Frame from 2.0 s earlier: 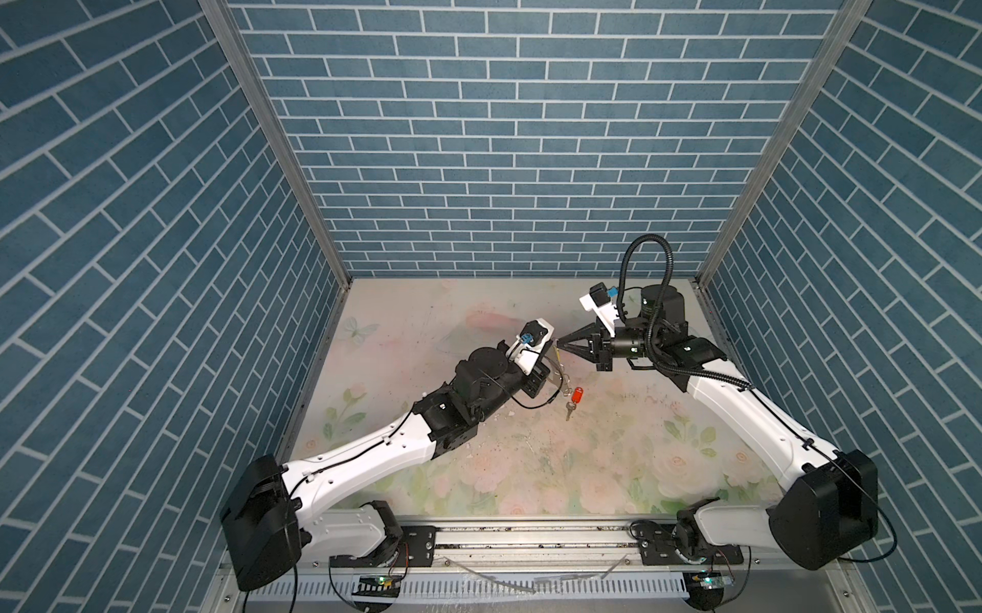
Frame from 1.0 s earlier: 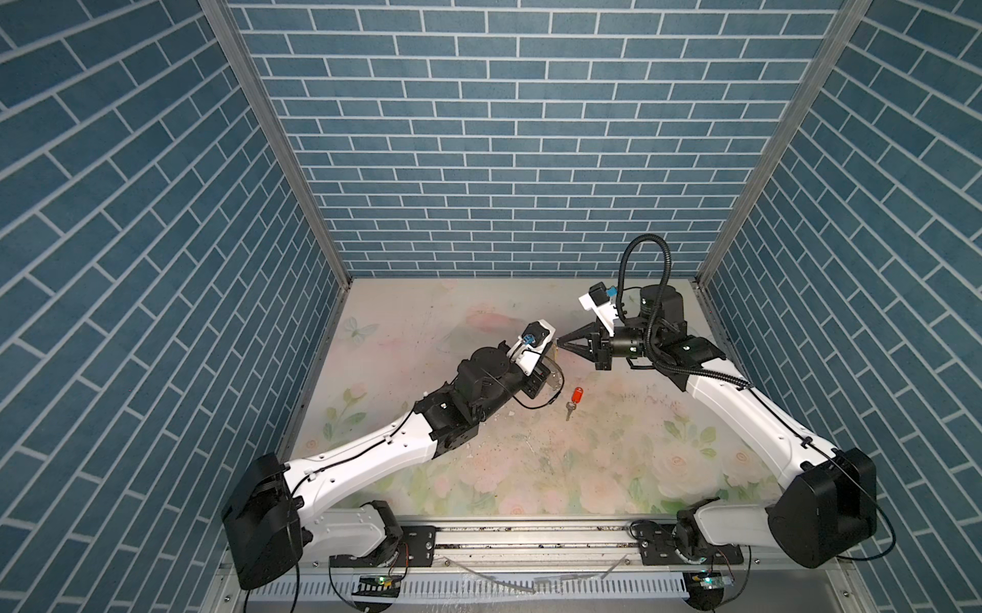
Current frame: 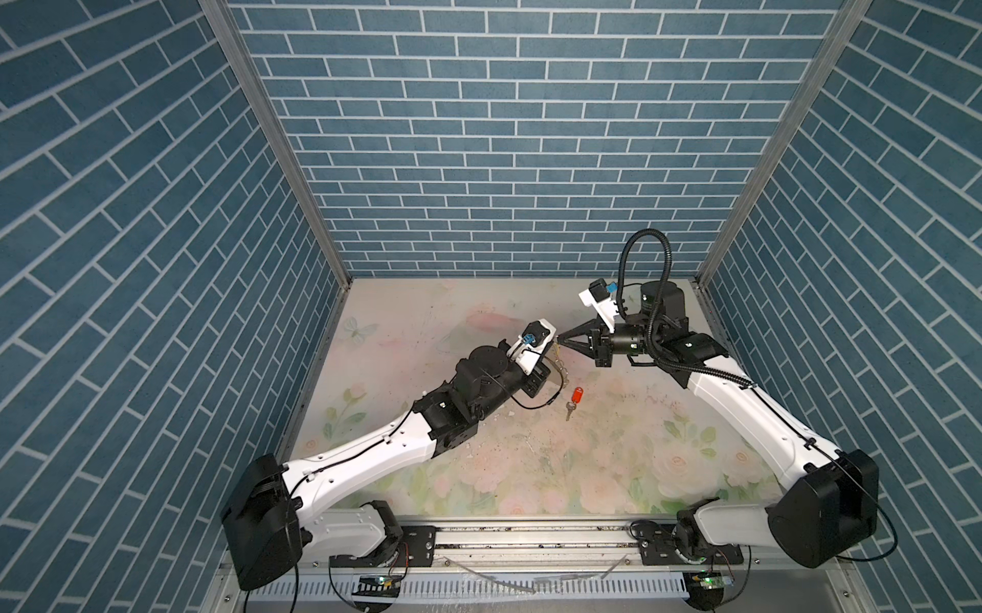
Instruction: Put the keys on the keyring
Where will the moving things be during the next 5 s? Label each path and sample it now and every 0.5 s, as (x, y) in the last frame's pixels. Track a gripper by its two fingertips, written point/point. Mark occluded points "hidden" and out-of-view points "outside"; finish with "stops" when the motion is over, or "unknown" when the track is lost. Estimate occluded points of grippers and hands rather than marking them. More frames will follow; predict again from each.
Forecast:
metal keyring plate with rings: (554, 369) (557, 373) (558, 375) (546, 366) (527, 325) (523, 308) (527, 306) (530, 312) (535, 313) (532, 314) (521, 317)
key with yellow tag: (555, 348) (559, 350) (561, 353) (552, 353) (532, 314) (536, 298) (537, 288) (541, 296) (542, 300) (537, 300) (529, 297)
robot's left gripper: (553, 343)/(553, 343) (552, 344)/(552, 344) (560, 352)/(560, 352) (554, 351)/(554, 351) (520, 296)/(520, 296) (529, 272)/(529, 272) (529, 274)/(529, 274) (528, 275)/(528, 275) (529, 276)/(529, 276) (528, 276)/(528, 276) (519, 280)/(519, 280)
robot's right gripper: (559, 338)/(559, 338) (557, 335)/(557, 335) (557, 330)/(557, 330) (563, 326)/(565, 325) (571, 312)/(578, 307) (564, 281)/(565, 280) (547, 273)/(548, 272) (535, 279)/(535, 278) (526, 288)/(526, 287) (548, 278)/(552, 275) (546, 276)/(553, 274)

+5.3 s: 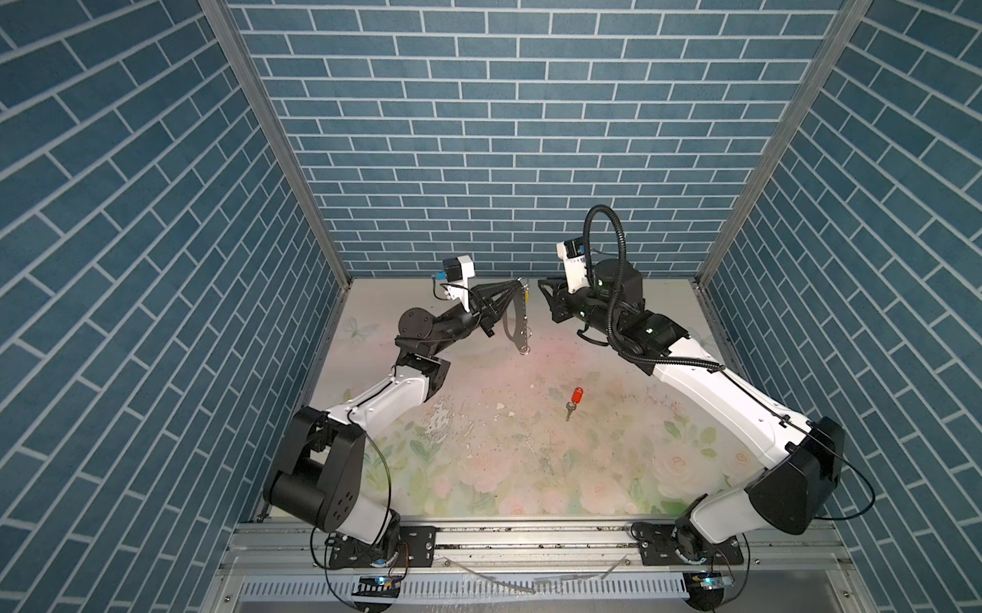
metal keyring plate with rings: (517, 319) (531, 322) (521, 320) (511, 319) (531, 321) (546, 329) (537, 334) (537, 336) (534, 337) (534, 341) (541, 349)
key with yellow tag: (525, 294) (538, 307) (533, 308) (528, 309) (541, 310) (550, 314) (548, 321) (551, 322) (546, 324) (543, 331) (546, 340)
robot's left gripper: (519, 283)/(519, 283) (527, 289)/(527, 289) (527, 289)/(527, 289) (528, 289)/(528, 289) (530, 292)/(530, 292) (535, 298)/(535, 298) (539, 302)/(539, 302) (541, 303)/(541, 303) (540, 302)/(540, 302) (538, 300)/(539, 302) (512, 290)/(518, 299)
robot's right gripper: (539, 282)/(546, 279) (531, 288)/(538, 285) (522, 294)/(528, 291) (517, 301)/(521, 298) (538, 295)/(545, 291) (558, 293)/(562, 289) (549, 306)/(552, 302) (549, 302)/(551, 299) (545, 305)/(546, 303) (544, 305)/(544, 305) (546, 321)/(546, 321)

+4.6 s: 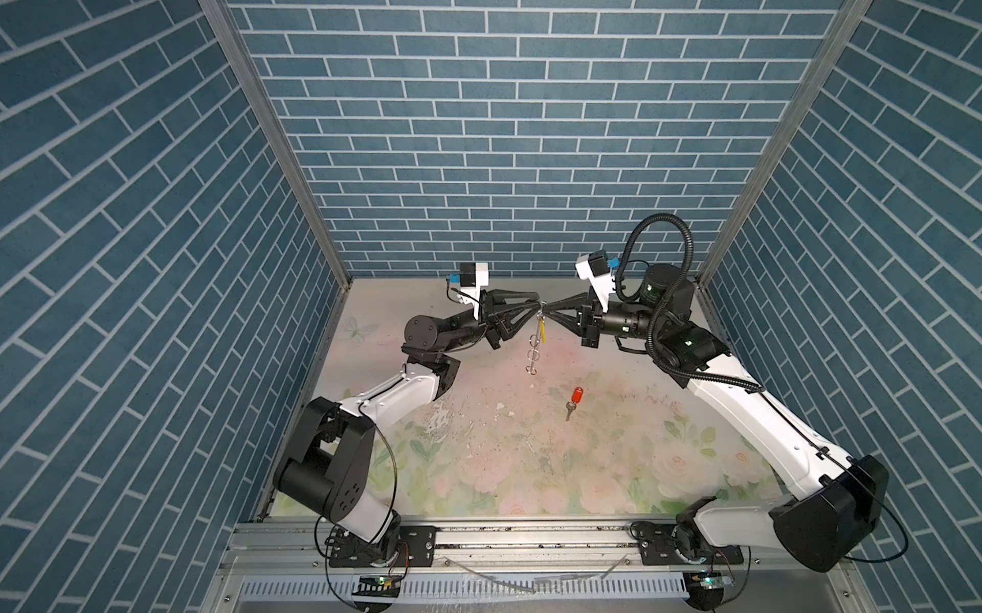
metal keyring plate with rings: (534, 342) (543, 351) (543, 366) (543, 378) (540, 381) (542, 381) (543, 379) (542, 376) (542, 367) (538, 361) (535, 358)
key with yellow tag: (543, 333) (546, 342) (551, 357) (555, 364) (553, 369) (550, 368) (550, 367) (549, 364) (549, 355) (548, 350) (543, 345)
robot's left gripper: (536, 296)/(538, 304) (511, 291)/(518, 299) (537, 343)/(543, 351) (539, 346)/(545, 355) (538, 340)/(544, 350) (541, 341)/(546, 349) (546, 345)/(546, 345) (545, 345)/(545, 345) (545, 334)/(545, 334) (543, 329)/(543, 329) (542, 324)/(542, 324)
robot's right gripper: (544, 309)/(544, 309) (546, 322)/(546, 322) (550, 339)/(550, 339) (553, 346)/(553, 346) (550, 352)/(550, 352) (548, 348)/(548, 348) (548, 348)/(548, 348) (550, 346)/(550, 346) (548, 335)/(548, 335) stops

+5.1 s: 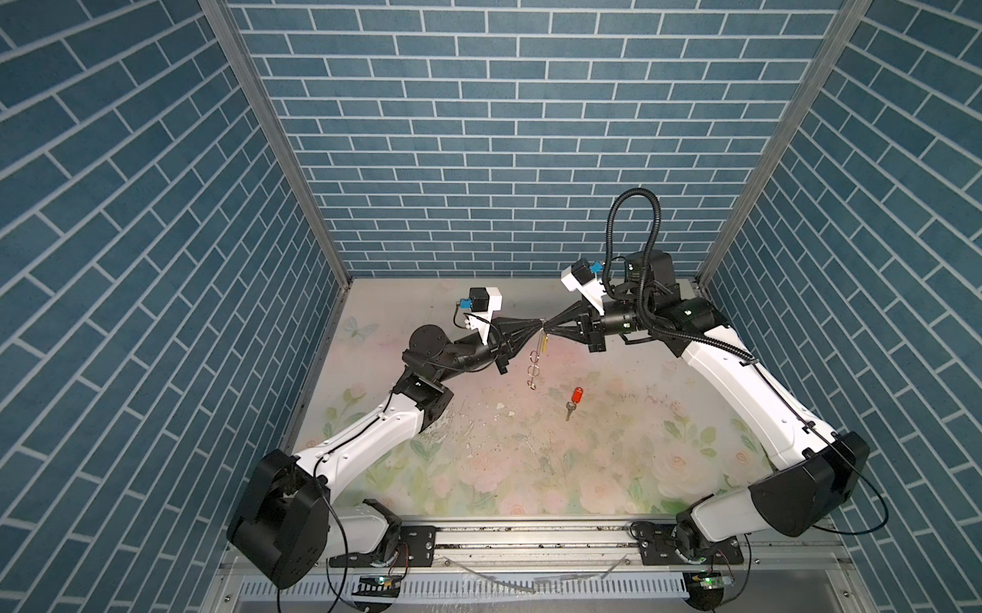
robot's right gripper: (544, 329)/(544, 329) (539, 330)/(540, 327) (535, 344)/(536, 337) (553, 326)/(555, 322) (547, 319)/(547, 318) (543, 324)/(543, 324) (533, 329)/(533, 329) (528, 325)/(528, 325) (525, 315)/(525, 315) (525, 315)/(525, 315) (554, 302)/(556, 300)

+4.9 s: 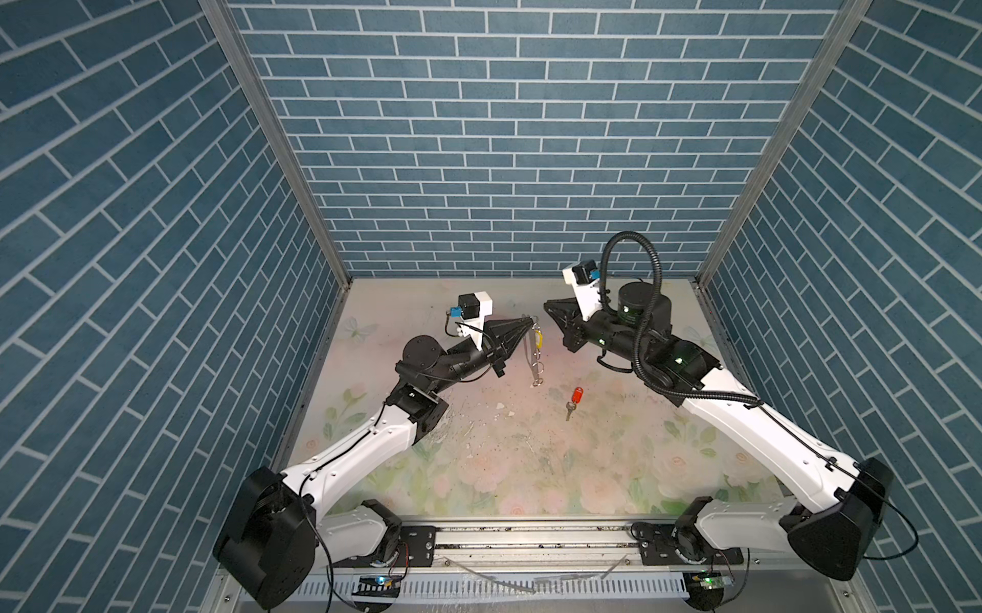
metal keyring plate with rings: (532, 352) (536, 355) (537, 361) (538, 363) (537, 363) (537, 369) (542, 374) (549, 383) stops
key with yellow tag: (539, 339) (540, 343) (542, 348) (546, 349) (544, 349) (542, 356) (546, 362) (551, 370) stops
robot's left gripper: (532, 321)/(532, 321) (534, 323)/(534, 323) (538, 327)/(538, 327) (541, 330)/(541, 330) (542, 326)/(542, 326) (531, 319)/(538, 331) (519, 319)/(526, 327) (533, 347)/(540, 355) (542, 346)/(548, 355) stops
robot's right gripper: (545, 305)/(548, 303) (554, 326)/(555, 321) (547, 334)/(548, 328) (546, 330)/(547, 326) (545, 327)/(545, 327) (544, 335)/(544, 335) (546, 343)/(546, 343) (550, 351)/(550, 351) stops

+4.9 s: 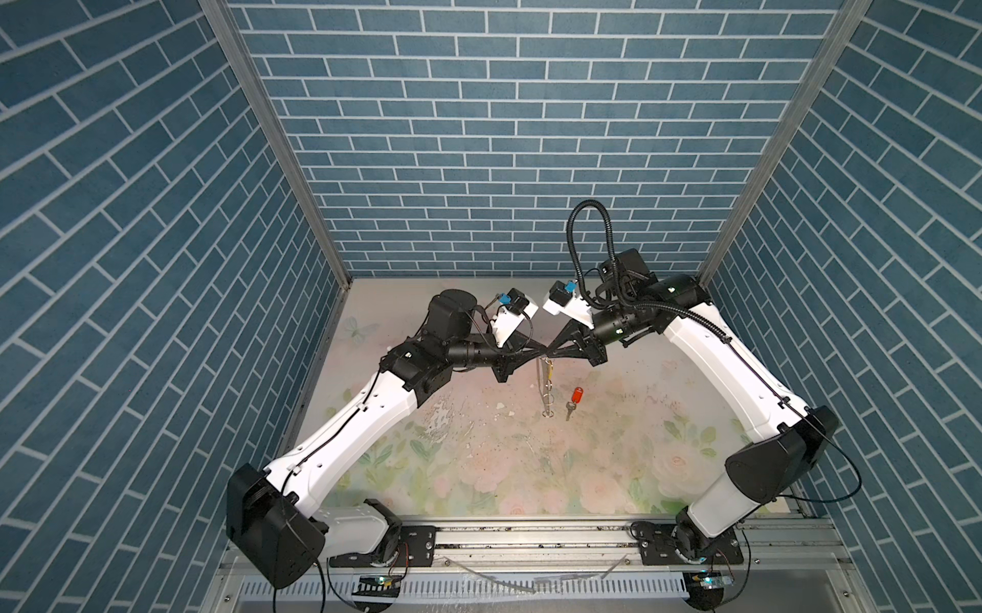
metal keyring plate with rings: (545, 385) (542, 380) (538, 361) stops
key with yellow tag: (549, 372) (548, 368) (544, 349) (542, 340) (540, 339) (536, 336) (537, 334) (539, 333) (541, 333) (544, 340) (542, 331)
robot's left gripper: (546, 349)/(546, 350) (541, 346)/(541, 346) (535, 330)/(535, 330) (535, 322)/(535, 323) stops
robot's right gripper: (547, 355)/(547, 355) (547, 350)/(547, 347) (548, 335)/(550, 332) (552, 322)/(555, 319) (539, 334)/(542, 330) (535, 343)/(535, 342) (531, 348)/(535, 343) (533, 345)/(538, 341) (541, 339)/(546, 334) stops

